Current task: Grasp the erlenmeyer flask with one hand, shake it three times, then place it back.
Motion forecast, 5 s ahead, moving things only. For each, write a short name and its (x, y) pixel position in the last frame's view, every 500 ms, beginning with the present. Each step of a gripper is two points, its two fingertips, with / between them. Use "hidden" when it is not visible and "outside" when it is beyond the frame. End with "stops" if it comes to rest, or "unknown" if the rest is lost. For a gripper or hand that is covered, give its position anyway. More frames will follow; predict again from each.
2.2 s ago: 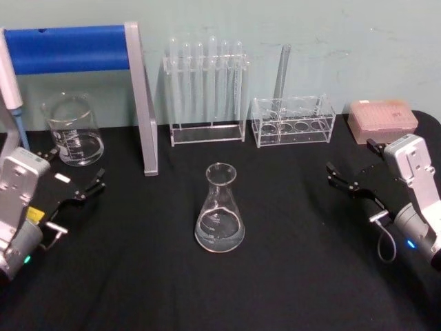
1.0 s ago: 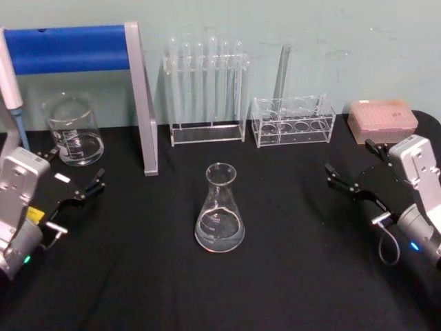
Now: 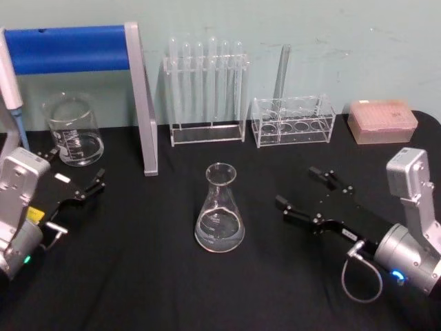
glass erlenmeyer flask: (220, 211) (220, 211) (220, 211) (220, 211) (220, 211) (220, 211) (220, 211) (220, 211) (222, 208) (233, 184) (245, 164)
robot's right gripper: (280, 198)/(312, 171) (253, 211)/(281, 180) (231, 209)/(258, 177) (217, 203)/(244, 171) (209, 196)/(236, 166) (205, 194)/(232, 164) (205, 194)/(231, 164) (208, 189)/(227, 167) (212, 184)/(224, 170) (226, 156)/(239, 144) (242, 133)/(257, 121)

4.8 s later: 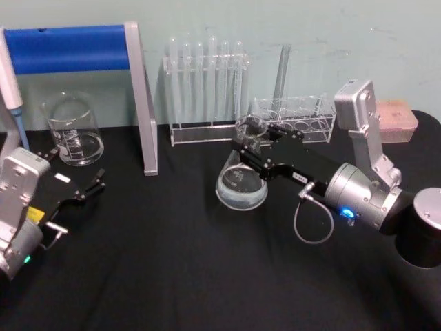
glass erlenmeyer flask: (243, 166) (248, 161) (226, 171) (204, 181) (181, 196) (198, 184) (256, 150) (280, 139) (251, 155) (220, 173) (196, 192)
robot's right gripper: (238, 138)/(253, 125) (242, 133)/(257, 121) (235, 139)/(250, 126) (197, 154)/(213, 140) (160, 176)/(174, 160) (182, 158)/(198, 143) (256, 117)/(273, 107) (302, 101)/(320, 94) (273, 114)/(290, 105) (209, 145)/(225, 133) (177, 171)/(191, 156)

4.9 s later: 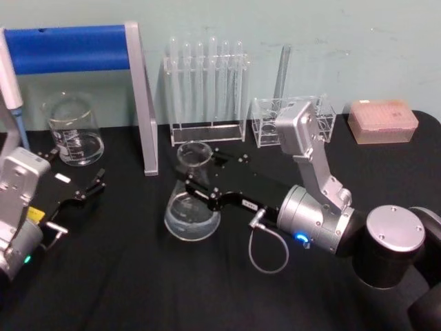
glass erlenmeyer flask: (193, 194) (210, 181) (256, 154) (291, 138) (263, 147) (220, 171) (207, 179) (223, 168) (270, 142) (291, 133) (276, 139)
robot's right gripper: (180, 168)/(195, 153) (194, 158)/(209, 144) (251, 124)/(268, 113) (292, 108)/(309, 99) (261, 117)/(278, 108) (209, 144)/(224, 131) (182, 165)/(197, 149) (211, 141)/(227, 128) (269, 110)/(286, 101) (293, 103)/(310, 95) (271, 111)/(288, 102)

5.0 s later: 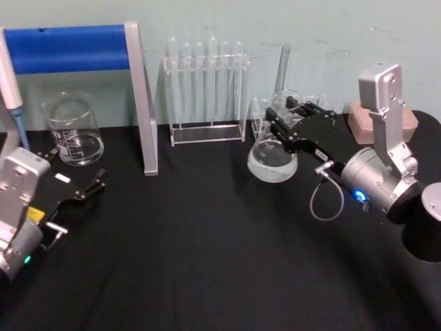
glass erlenmeyer flask: (276, 139) (248, 154) (245, 161) (242, 171) (239, 183) (236, 190) (233, 197) (232, 200) stops
robot's right gripper: (271, 111)/(288, 102) (242, 126)/(259, 116) (236, 131)/(252, 120) (234, 144)/(250, 133) (230, 157)/(245, 146) (227, 164)/(241, 153) (224, 171)/(238, 160) (222, 174)/(237, 163) (222, 175)/(237, 164) (221, 177)/(238, 163) (214, 182)/(246, 158)

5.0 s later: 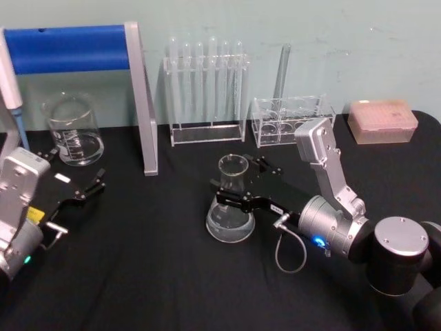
robot's right gripper: (214, 182)/(246, 158) (214, 182)/(245, 157) (228, 193)/(259, 168) (252, 202)/(282, 175) (281, 180)/(315, 158) (304, 158)/(343, 139) stops

